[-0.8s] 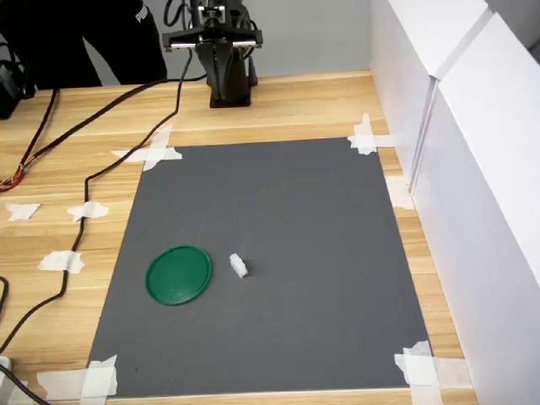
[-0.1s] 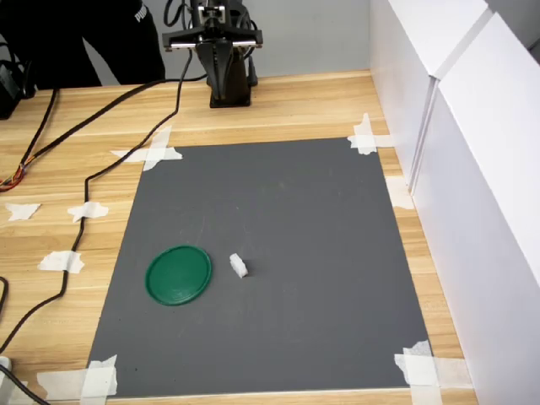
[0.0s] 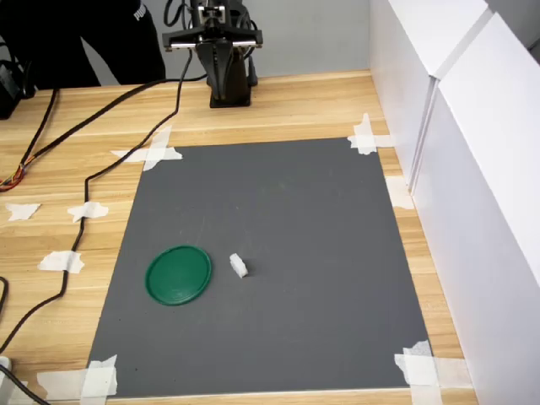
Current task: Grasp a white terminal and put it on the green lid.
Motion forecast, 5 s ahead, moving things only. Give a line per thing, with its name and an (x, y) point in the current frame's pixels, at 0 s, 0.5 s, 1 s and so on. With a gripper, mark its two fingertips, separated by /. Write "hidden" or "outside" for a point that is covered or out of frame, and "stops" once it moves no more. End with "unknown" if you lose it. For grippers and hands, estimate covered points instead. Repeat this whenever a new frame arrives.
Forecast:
gripper: (220, 100)/(220, 100) (219, 98)/(219, 98) (211, 84)/(211, 84) (208, 98)/(175, 109) (205, 124)/(152, 150) (244, 187)/(197, 219) (259, 219)/(213, 253) (262, 232)/(221, 264) (259, 245)/(222, 277) (255, 250)/(224, 277) (243, 260)/(237, 265)

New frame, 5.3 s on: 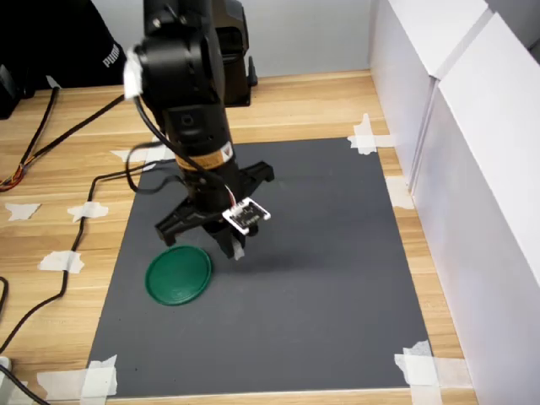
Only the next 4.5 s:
white terminal block: (235, 247) (199, 244) (163, 241) (168, 255) (175, 263) stops
gripper: (236, 246)/(229, 251) (161, 211)/(152, 216) (159, 231)/(151, 236) (171, 254)/(164, 258) (180, 260)/(173, 265) (190, 254)/(161, 275) (172, 234)/(126, 250) (151, 130)/(151, 130) (171, 81)/(171, 81) (207, 75)/(207, 75)

